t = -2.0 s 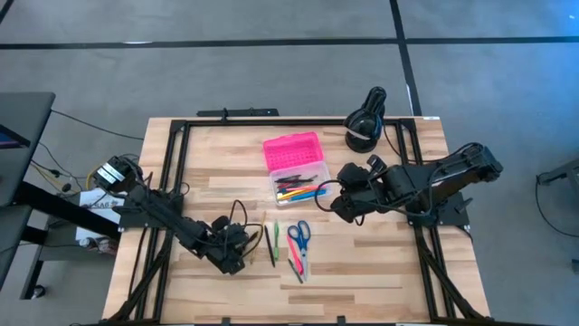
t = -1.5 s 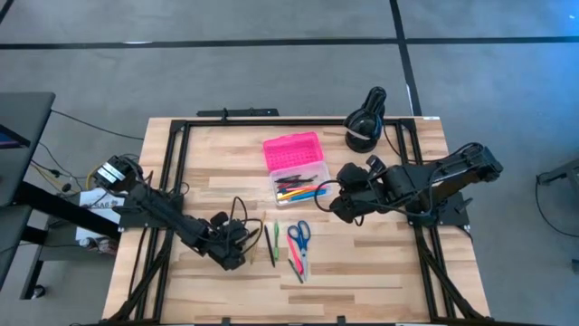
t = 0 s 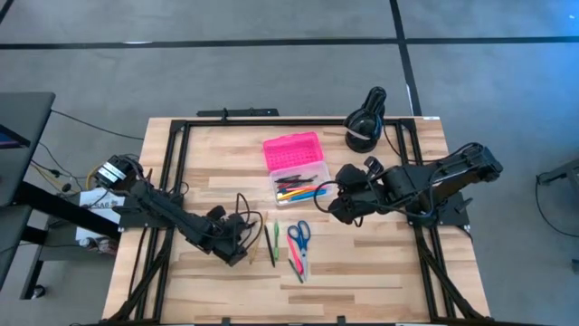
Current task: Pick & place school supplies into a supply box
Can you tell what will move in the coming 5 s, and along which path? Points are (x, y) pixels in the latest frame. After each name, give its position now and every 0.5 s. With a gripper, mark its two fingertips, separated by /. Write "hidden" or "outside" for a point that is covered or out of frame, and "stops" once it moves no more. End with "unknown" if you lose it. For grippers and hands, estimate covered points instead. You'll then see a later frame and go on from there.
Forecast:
black marker: (243, 240) (266, 220) (289, 200) (308, 182) (298, 179) (295, 177) stops
robot's left gripper: (240, 230)/(240, 231) (259, 213)/(260, 214) (289, 184)/(289, 185) (308, 182)/(309, 183) (299, 176)/(301, 180) (295, 178)/(297, 187) (255, 182)/(256, 192) (226, 190)/(228, 199) (224, 186)/(226, 195) stops
robot's right gripper: (338, 186)/(342, 180) (337, 186)/(342, 180) (334, 186)/(338, 181) (334, 189)/(338, 184) (334, 193)/(338, 187) (324, 204)/(329, 199) (301, 226)/(305, 221) (290, 233)/(294, 229) (300, 235)/(305, 232) (298, 229)/(303, 227) (296, 227)/(301, 224)

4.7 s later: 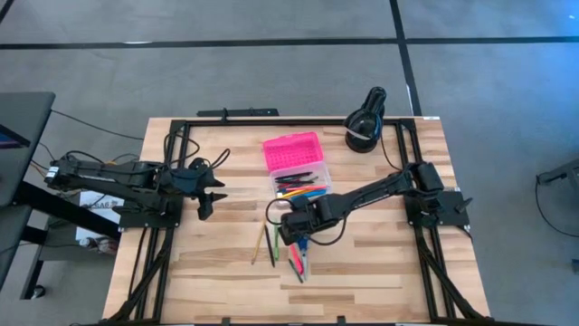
blue scissors: (301, 246) (301, 246) (301, 246) (301, 247) (302, 248) (308, 248) (313, 247) (318, 247) (317, 244) (316, 240) (313, 224)
robot's right gripper: (297, 228)/(303, 225) (296, 231)/(302, 228) (295, 231)/(304, 226) (294, 231)/(303, 226) (293, 239)/(300, 234) (300, 237)/(306, 234) (309, 234)/(313, 231) (309, 234)/(312, 232) (308, 233)/(311, 230) (304, 229)/(306, 227) (299, 218)/(301, 215)

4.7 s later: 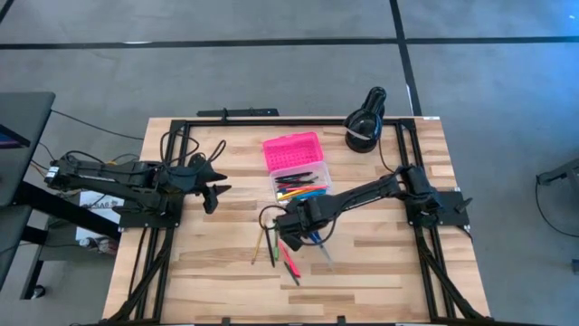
blue scissors: (316, 238) (311, 214) (305, 191) (301, 175) (300, 178) (299, 182) stops
robot's left gripper: (228, 178)/(231, 186) (228, 179)/(231, 187) (228, 180)/(231, 188) (228, 179)/(232, 186) (227, 174)/(231, 182) (226, 172)/(231, 180) (226, 173)/(231, 180) (229, 184)/(232, 191) (237, 194)/(240, 202) (249, 212)/(250, 221) (254, 230)/(255, 239)
robot's right gripper: (305, 227)/(307, 224) (293, 210)/(296, 207) (289, 182)/(290, 179) (282, 172)/(283, 168) (285, 177)/(285, 174) (287, 184)/(286, 179) (284, 184)/(284, 175) (278, 188)/(279, 180) (277, 207)/(278, 199) (294, 196)/(294, 189) (317, 209)/(319, 202)

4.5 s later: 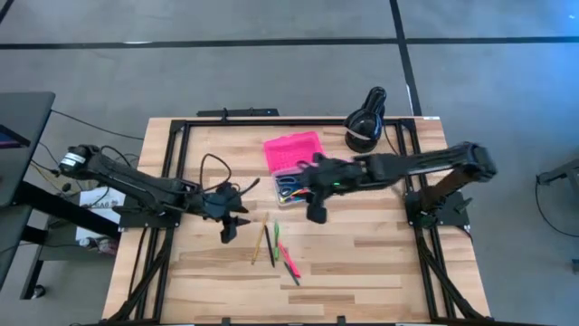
yellow pencil: (260, 238) (262, 239) (265, 239) (267, 239) (268, 238) (269, 238) (262, 240) (248, 232) (231, 239) hidden hidden
robot's left gripper: (249, 212)/(250, 221) (254, 230)/(255, 239) (259, 237)/(262, 245) (260, 234)/(264, 241) (261, 216)/(267, 221) (260, 219)/(266, 223) (255, 222)/(259, 225) (246, 228)/(249, 232) (246, 226)/(249, 230) (231, 236)/(231, 243) (228, 242)/(229, 248)
robot's right gripper: (294, 196)/(294, 189) (317, 209)/(319, 202) (326, 218)/(328, 210) (330, 220)/(332, 212) (329, 218)/(332, 211) stops

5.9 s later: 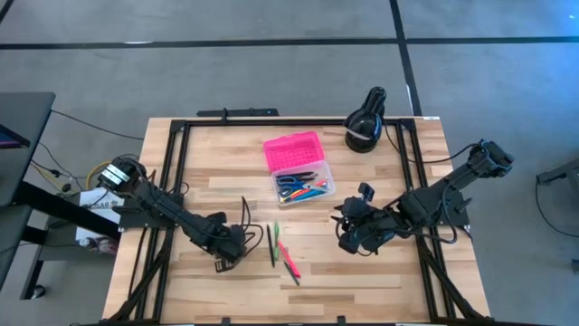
yellow pencil: hidden hidden hidden hidden hidden hidden (235, 243) (248, 235) (274, 202) (293, 184) (299, 186)
robot's left gripper: (227, 243)/(228, 249) (227, 244)/(228, 249) (228, 242)/(229, 247) (228, 243)/(229, 247) (229, 244)/(229, 246) (230, 244)/(230, 245) (240, 247)/(240, 247) (252, 242)/(252, 242) (280, 198)/(280, 198) (298, 180)/(298, 180) (301, 179)/(301, 180)

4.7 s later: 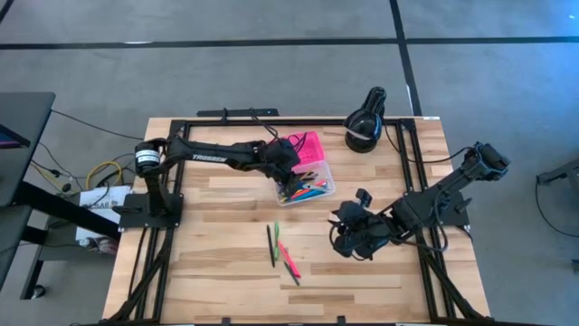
pink pen: (289, 259) (289, 259) (289, 259) (289, 259) (289, 259) (289, 259) (291, 258) (293, 258) (301, 255) (315, 250) (322, 245)
short dark green pencil: (291, 273) (291, 273) (291, 273) (291, 273) (291, 273) (291, 273) (283, 279) (275, 285) (266, 290) (256, 296) (253, 298)
robot's left gripper: (299, 182)/(299, 182) (300, 178)/(301, 181) (295, 188)/(296, 193) (262, 197)/(262, 204) (232, 203)/(232, 210) (226, 197)/(226, 203) (226, 196)/(227, 202) (226, 196)/(227, 202) (226, 195)/(227, 201) (226, 193)/(227, 199) (230, 190)/(232, 196)
robot's right gripper: (329, 220)/(332, 213) (327, 216)/(331, 210) (326, 225)/(329, 219) (292, 244)/(295, 238) (280, 248)/(284, 243) (282, 254)/(286, 248) (284, 253)/(288, 248) (286, 255)/(290, 250) (299, 251)/(302, 246) (313, 250)/(315, 248) (321, 239)/(322, 237)

